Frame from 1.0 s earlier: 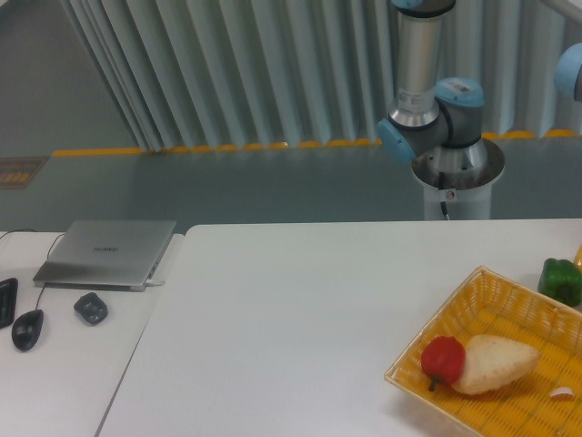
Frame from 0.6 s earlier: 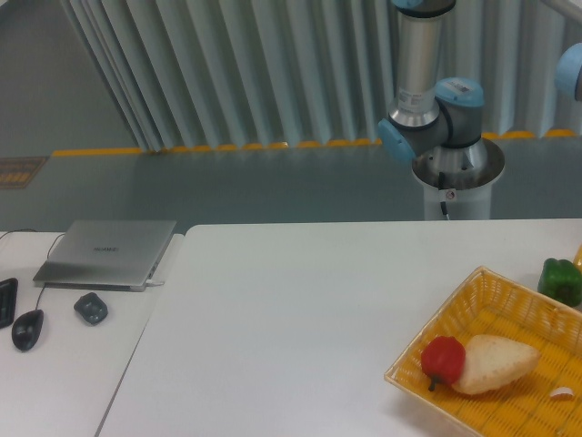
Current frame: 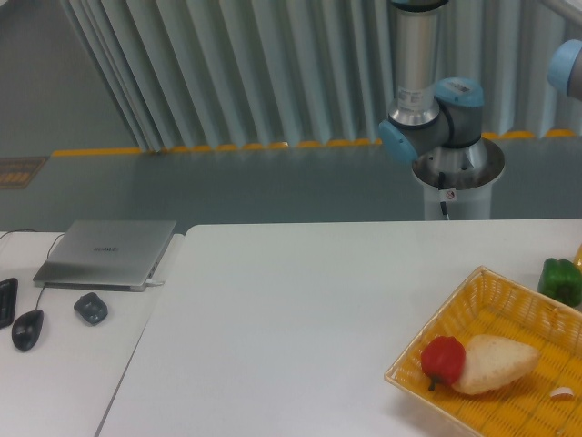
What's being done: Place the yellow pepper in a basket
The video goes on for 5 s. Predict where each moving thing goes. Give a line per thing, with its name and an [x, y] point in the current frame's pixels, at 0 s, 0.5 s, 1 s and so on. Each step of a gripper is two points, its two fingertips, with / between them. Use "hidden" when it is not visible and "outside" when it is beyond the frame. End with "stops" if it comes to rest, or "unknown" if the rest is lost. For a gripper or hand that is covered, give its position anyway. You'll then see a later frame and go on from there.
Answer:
black two-finger gripper: outside [563, 203]/[580, 208] [566, 214]/[580, 218] [579, 223]/[580, 228] [577, 229]/[580, 234] [575, 237]/[580, 242] [572, 242]/[580, 248] [571, 247]/[580, 254] [576, 252]/[580, 259] outside outside

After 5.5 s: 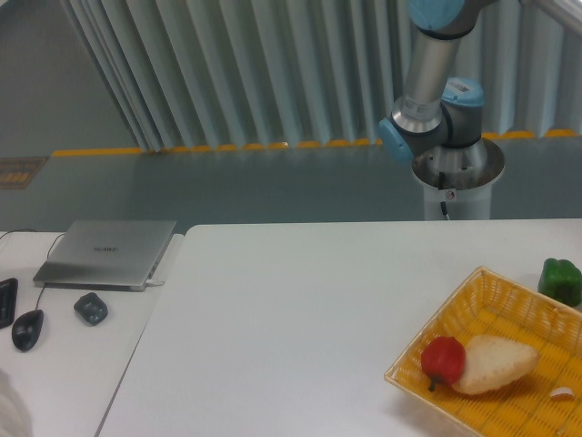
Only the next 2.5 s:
black two-finger gripper: outside [580, 351]/[580, 362] [566, 337]/[576, 352] [509, 279]/[550, 303] [533, 254]/[563, 269] [569, 242]/[580, 246]

